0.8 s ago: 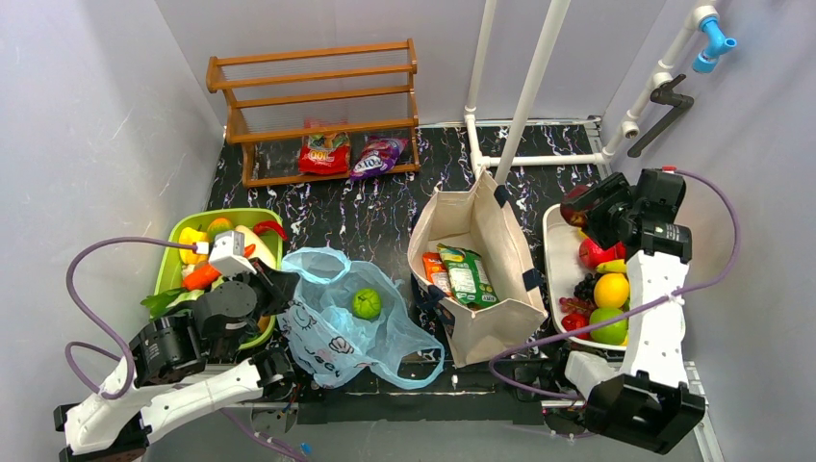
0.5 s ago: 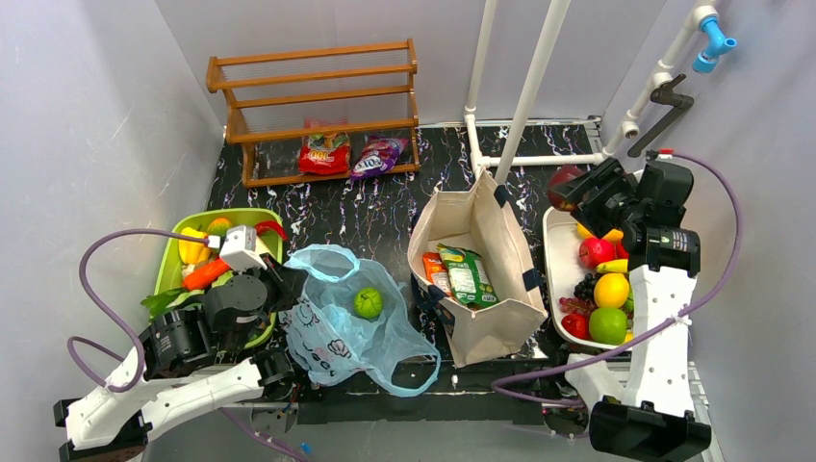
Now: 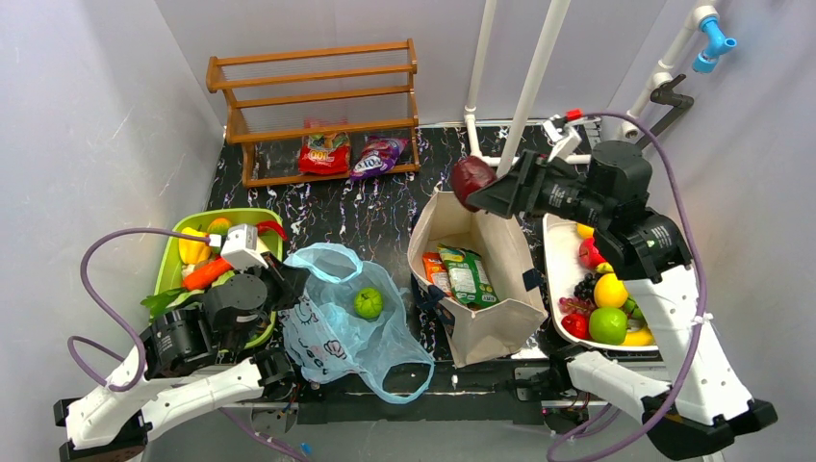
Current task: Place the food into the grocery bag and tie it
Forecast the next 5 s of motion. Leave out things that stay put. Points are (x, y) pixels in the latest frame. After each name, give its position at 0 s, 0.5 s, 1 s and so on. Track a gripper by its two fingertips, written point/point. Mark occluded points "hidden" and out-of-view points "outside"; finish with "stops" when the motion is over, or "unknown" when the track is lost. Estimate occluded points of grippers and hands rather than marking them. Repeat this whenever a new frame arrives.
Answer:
dark red apple: (474, 182) (398, 243) (371, 272) (354, 289) (349, 299) (341, 304) (330, 303) (324, 301) stops
robot's left gripper: (306, 269)/(308, 268) (303, 267)/(305, 267) (301, 266)/(304, 266) (296, 267)/(298, 267) (294, 266)/(296, 265) (294, 267)/(296, 266) (294, 268)/(296, 268) (291, 271)/(293, 270) (289, 273)/(291, 272) (287, 275)/(289, 274) (282, 277)/(284, 276)
robot's right gripper: (469, 195)/(486, 197) (399, 259)/(414, 249) (374, 286)/(392, 275) (357, 305)/(376, 293) (368, 315)/(389, 300) (336, 309)/(359, 293) (328, 300)/(354, 281) (346, 289)/(374, 266) (373, 284)/(400, 262) (373, 277)/(381, 270) (374, 267)/(374, 267)

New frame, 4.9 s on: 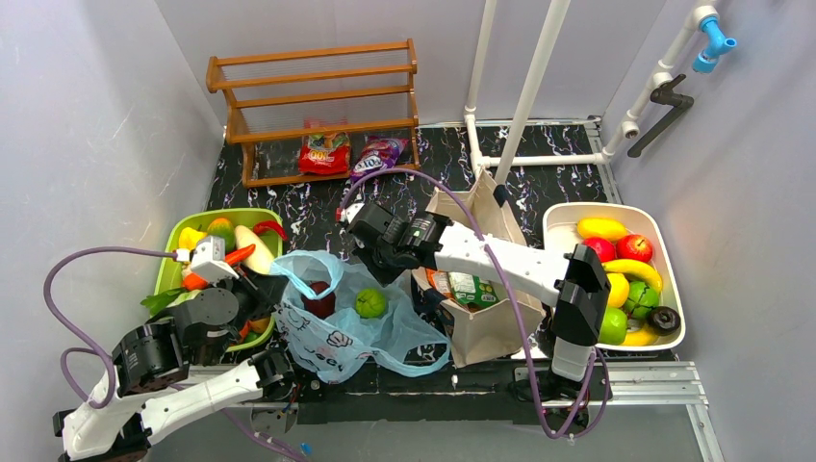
dark red apple: (320, 299) (346, 285) (354, 287) (357, 286) (361, 285) (369, 282) stops
light blue plastic bag: (353, 319) (340, 320) (349, 323) (350, 320) (361, 312) (368, 312) (371, 316) stops
round green fruit: (371, 302) (371, 306) (380, 311) (381, 311) (385, 311) (394, 308) stops
robot's left gripper: (284, 276)/(286, 275) (283, 277)/(285, 276) (256, 287)/(296, 274) (246, 287)/(294, 279) (274, 256)/(322, 254) (250, 247)/(298, 234) (253, 244)/(283, 221) (256, 233)/(280, 214) (264, 232)/(281, 218) (271, 231)/(277, 225) (267, 218)/(274, 212)
robot's right gripper: (379, 277)/(379, 277) (377, 260)/(377, 260) (398, 269)/(398, 269) (406, 266)/(406, 266) (417, 265)/(417, 265) (426, 261)/(426, 261) (429, 266)/(429, 266) stops

